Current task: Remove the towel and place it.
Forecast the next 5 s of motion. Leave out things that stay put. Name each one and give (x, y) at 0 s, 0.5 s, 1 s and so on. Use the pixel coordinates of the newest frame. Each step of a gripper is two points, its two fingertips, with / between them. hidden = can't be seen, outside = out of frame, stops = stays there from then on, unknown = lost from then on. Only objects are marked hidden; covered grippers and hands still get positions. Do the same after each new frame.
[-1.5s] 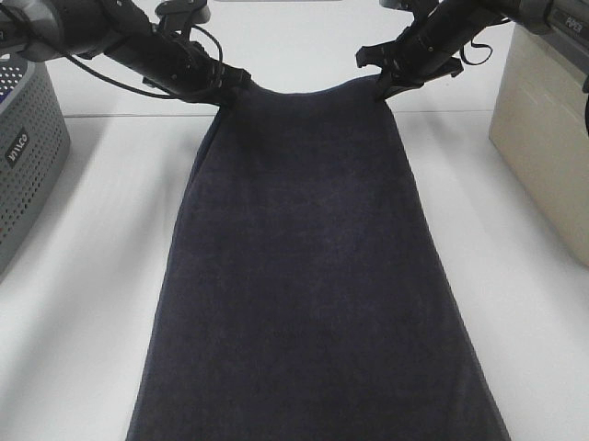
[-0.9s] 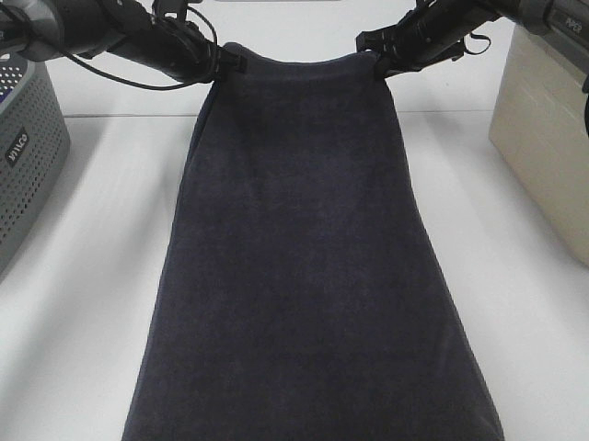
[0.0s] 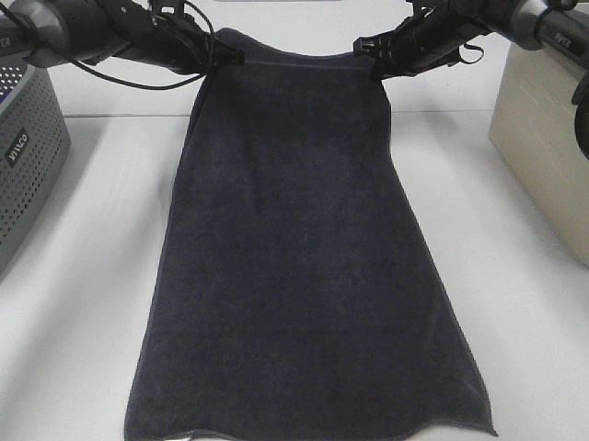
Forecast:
dark navy towel: (298, 266) (299, 275) (300, 283) (300, 283) (300, 287) stops
left gripper: (244, 56)/(226, 66) (243, 82)/(225, 91) (243, 107)/(225, 116) (241, 103)/(223, 113) (243, 90)/(226, 103) (205, 39)/(154, 37) outside outside outside outside outside
right gripper: (361, 53)/(375, 76) (356, 69)/(372, 90) (352, 85)/(368, 104) (349, 75)/(369, 95) (346, 84)/(381, 95) (374, 23)/(425, 30) outside outside outside outside outside

